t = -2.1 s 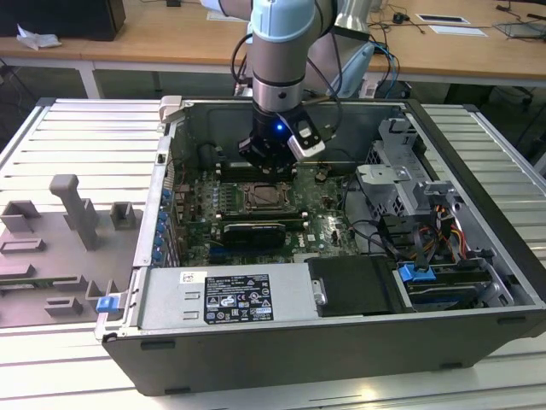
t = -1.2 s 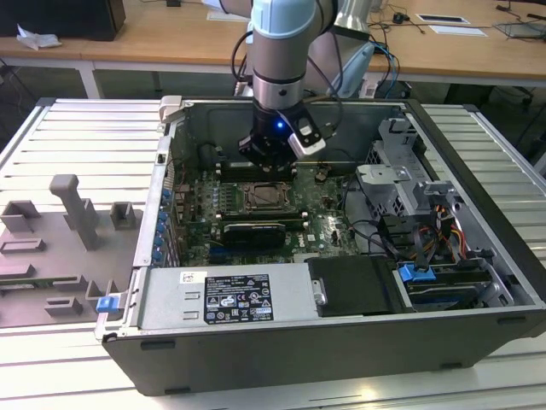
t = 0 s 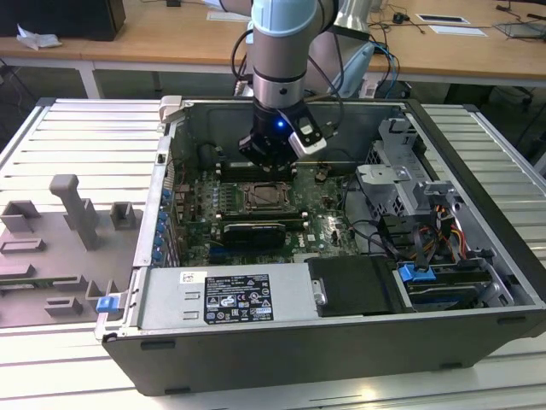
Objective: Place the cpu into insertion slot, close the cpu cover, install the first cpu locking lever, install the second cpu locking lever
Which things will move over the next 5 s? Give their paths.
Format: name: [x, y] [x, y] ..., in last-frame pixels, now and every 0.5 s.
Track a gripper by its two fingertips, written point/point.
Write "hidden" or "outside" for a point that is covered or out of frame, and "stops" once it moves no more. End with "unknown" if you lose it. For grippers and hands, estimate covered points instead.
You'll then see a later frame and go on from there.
gripper: [273, 181]/[272, 181] [273, 181]/[272, 181] [273, 182]/[273, 182] [273, 183]/[273, 183] [274, 175]/[274, 175] [275, 182]/[274, 183] [275, 186]/[274, 186] [275, 189]/[275, 189] [276, 190]/[275, 190] [277, 197]/[276, 197] [274, 202]/[274, 202]

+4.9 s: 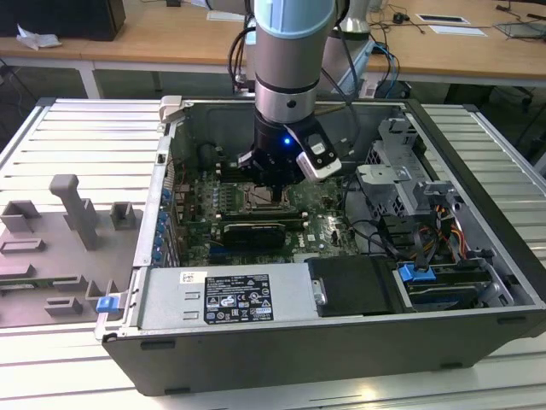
gripper: [276, 201]/[276, 201] [269, 203]/[268, 203] [267, 204]/[267, 204] [266, 205]/[265, 205] [264, 205]/[264, 205] [258, 206]/[258, 206] [254, 208]/[253, 208] [251, 210]/[250, 210] [248, 210]/[248, 210] stops

